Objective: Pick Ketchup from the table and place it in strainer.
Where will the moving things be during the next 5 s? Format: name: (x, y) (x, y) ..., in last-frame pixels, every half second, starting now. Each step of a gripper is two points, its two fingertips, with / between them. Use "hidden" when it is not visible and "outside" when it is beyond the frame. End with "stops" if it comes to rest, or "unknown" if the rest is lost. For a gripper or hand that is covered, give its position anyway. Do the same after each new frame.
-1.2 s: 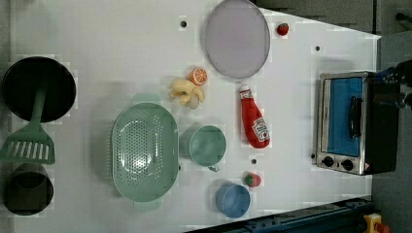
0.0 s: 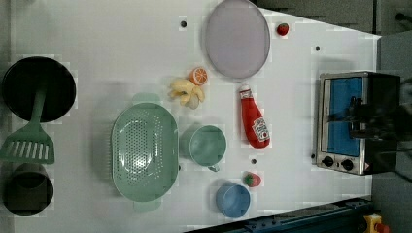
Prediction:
red ketchup bottle: (254, 118) (254, 118) (254, 118) (254, 118) (256, 116) (258, 114) (286, 110) (286, 107) (220, 135) (163, 157) (150, 156)
robot gripper: (328, 118)/(351, 134) (302, 125)/(329, 131) (277, 130)/(304, 130) (253, 132)/(276, 131) (251, 131)/(272, 130) (250, 130)/(269, 130) (275, 130)/(297, 130) (269, 131)/(299, 135) (202, 160)/(232, 163) (145, 180)/(175, 181) (144, 167)/(176, 167)

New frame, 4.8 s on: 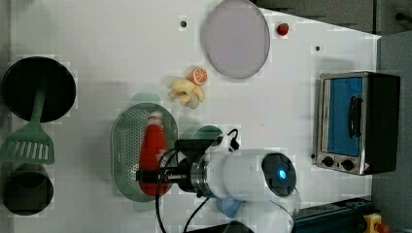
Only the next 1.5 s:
red ketchup bottle: (154, 156) (145, 156) (140, 156) (140, 156)
robot gripper: (136, 176)/(167, 174) (156, 153)/(189, 156) (211, 128)/(242, 140) (320, 99)/(342, 125)

